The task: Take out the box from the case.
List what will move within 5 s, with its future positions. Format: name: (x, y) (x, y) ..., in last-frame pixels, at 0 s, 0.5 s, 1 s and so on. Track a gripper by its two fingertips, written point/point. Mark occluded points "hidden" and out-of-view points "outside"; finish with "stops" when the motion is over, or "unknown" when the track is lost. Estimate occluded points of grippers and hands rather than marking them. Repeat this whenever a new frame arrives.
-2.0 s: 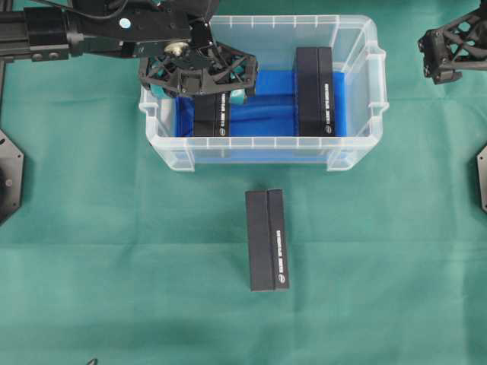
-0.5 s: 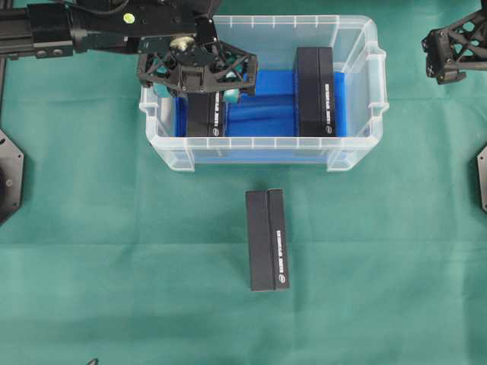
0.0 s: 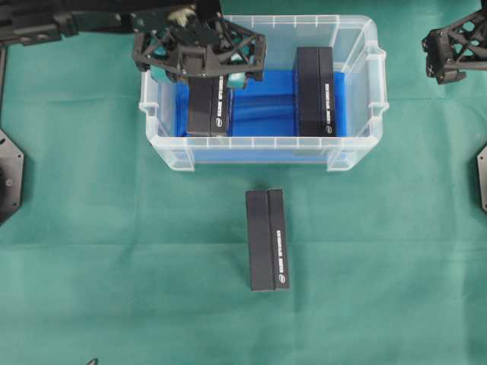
black camera box: (209, 87) (194, 72) (190, 67) (190, 67) (190, 67) (190, 68) (184, 139) (172, 222) (171, 229) (169, 235) (171, 238)
robot's left gripper: (195, 73)/(230, 76) (174, 43)/(214, 45) (169, 35)/(210, 36) (168, 35)/(210, 36) (168, 35)/(209, 36) (169, 35)/(210, 37) (162, 110)/(205, 112) (147, 208)/(191, 209) (144, 218)/(188, 219) (152, 225)/(191, 227) (151, 227)/(185, 229)

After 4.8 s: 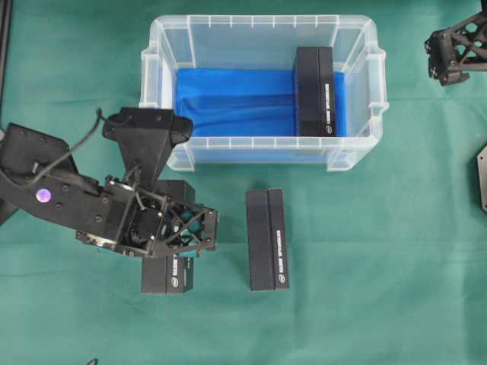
black camera box: (168, 237) (175, 239) (180, 239) (183, 239) (186, 240) stops
robot's left gripper: (150, 227)/(186, 229) (157, 230)/(190, 233) (162, 230)/(194, 233) (156, 234)/(207, 238) (157, 234)/(210, 237) (141, 224)/(200, 227) (67, 237)/(125, 242) (31, 212)/(88, 215) (31, 107)/(85, 107) (26, 72)/(80, 71) (27, 73)/(81, 72)

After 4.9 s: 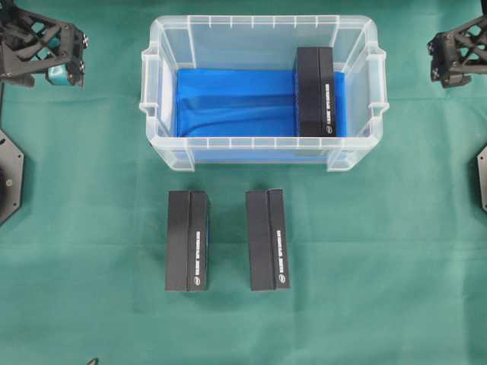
robot's right gripper: (434, 69)/outside (374, 68)/(428, 66) (301, 66)/(356, 63) (299, 66)/(354, 64) (299, 66)/(354, 64) (300, 66)/(355, 64) (297, 74)/(350, 72) (292, 88)/(343, 85) (290, 91)/(340, 89) (300, 90)/(336, 90) (302, 88)/(339, 87)

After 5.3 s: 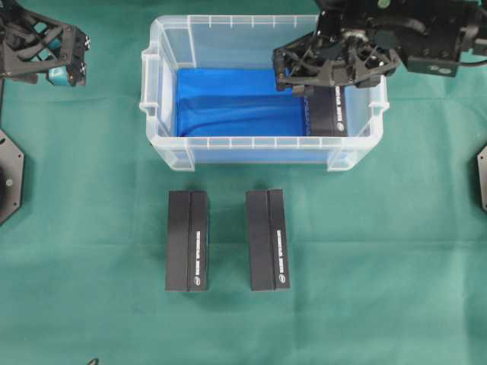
black camera box: (324, 91) (336, 82) (342, 74) (350, 70) (350, 68) (350, 67) (350, 71) (348, 87) (355, 171) (362, 219) (358, 228)
robot's right gripper: (306, 82)/(345, 82) (318, 68)/(361, 68) (322, 52)/(369, 51) (330, 46)/(379, 45) (330, 44)/(379, 44) (330, 43)/(380, 43) (330, 42)/(380, 42) (326, 63)/(376, 62) (333, 150)/(385, 148) (343, 205)/(395, 202) (335, 209)/(385, 207)

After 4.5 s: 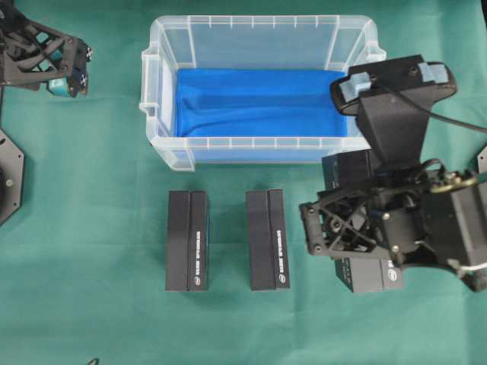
black camera box: (362, 221) (358, 229) (353, 237) (349, 243) (346, 241) stops
robot's left gripper: (33, 76)/(86, 81) (32, 76)/(85, 81) (32, 76)/(85, 81) (32, 76)/(85, 81) (32, 77)/(85, 81) (32, 77)/(85, 81) (32, 77)/(85, 82) (32, 77)/(85, 82) (28, 77)/(82, 82) (29, 82)/(82, 86) (30, 86)/(83, 91)
robot's right gripper: (342, 204)/(395, 202) (333, 210)/(384, 208) (324, 228)/(366, 227) (335, 231)/(374, 231) (325, 233)/(375, 233) (323, 232)/(376, 232) (343, 213)/(405, 214) (348, 208)/(415, 209) (389, 207)/(456, 209) (432, 204)/outside (436, 161)/outside

